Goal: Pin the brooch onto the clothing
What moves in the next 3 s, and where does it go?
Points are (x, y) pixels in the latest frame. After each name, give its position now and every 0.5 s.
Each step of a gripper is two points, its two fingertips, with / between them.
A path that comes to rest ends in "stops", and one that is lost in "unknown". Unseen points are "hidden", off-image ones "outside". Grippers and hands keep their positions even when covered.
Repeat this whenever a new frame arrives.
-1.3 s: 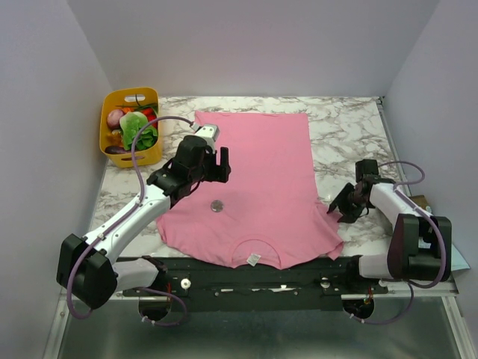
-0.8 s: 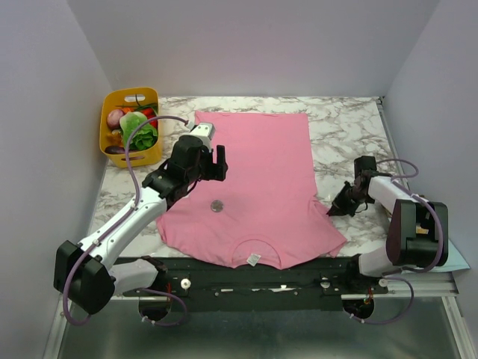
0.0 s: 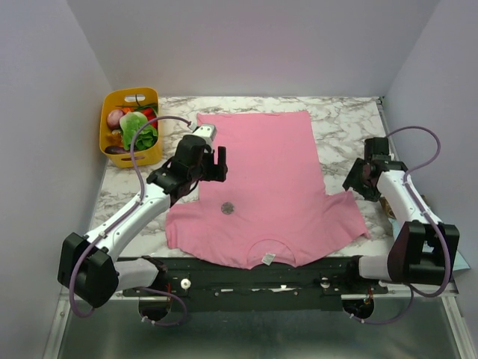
robot's left gripper: (206, 165)/(226, 168) (209, 171)/(227, 174) (207, 203)/(207, 203) (202, 207)/(202, 207) (196, 205)/(196, 205) (187, 170)/(209, 168) (184, 166)/(207, 167)
robot's right gripper: (349, 189)/(366, 198) (326, 186)/(351, 192) (294, 190)/(318, 193) (290, 189)/(312, 191) (289, 189)/(311, 191) (293, 169)/(315, 171) (314, 154)/(337, 151)

